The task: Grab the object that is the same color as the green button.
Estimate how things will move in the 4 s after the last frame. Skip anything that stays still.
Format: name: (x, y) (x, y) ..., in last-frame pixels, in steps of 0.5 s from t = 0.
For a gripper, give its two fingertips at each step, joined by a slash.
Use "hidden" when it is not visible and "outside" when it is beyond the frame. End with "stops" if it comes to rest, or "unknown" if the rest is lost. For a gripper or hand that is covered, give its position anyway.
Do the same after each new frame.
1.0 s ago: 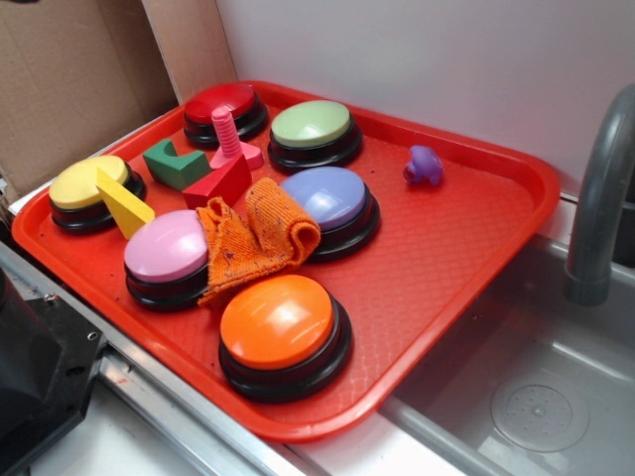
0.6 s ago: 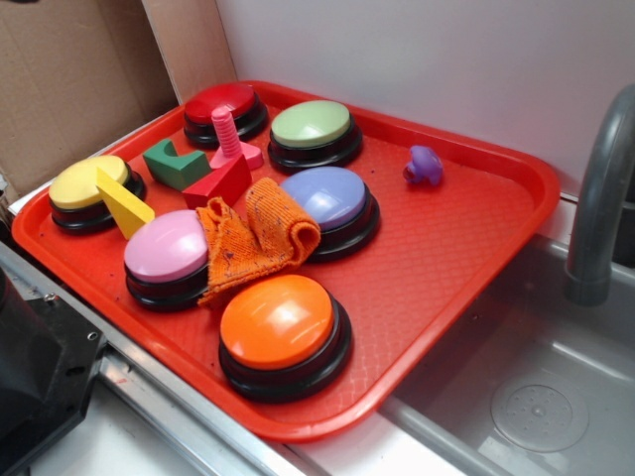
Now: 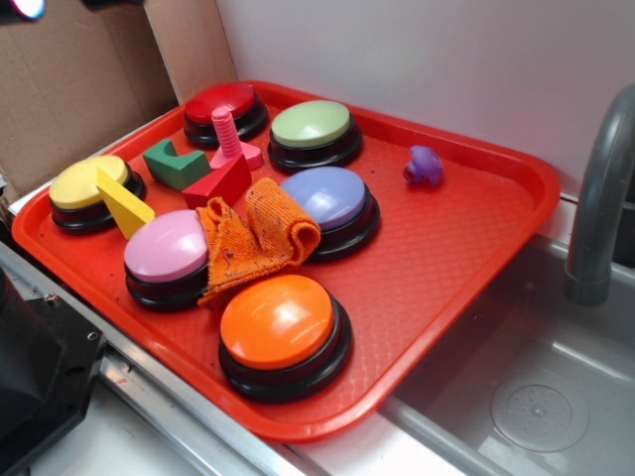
robot's right gripper: (46, 27)/(126, 14) (66, 84)/(148, 56) (65, 138)/(125, 97) (87, 156)/(132, 116) (106, 156)/(148, 115) (145, 159)/(187, 115) (149, 181)/(191, 138) (164, 188)/(198, 155) (174, 179)/(194, 159)

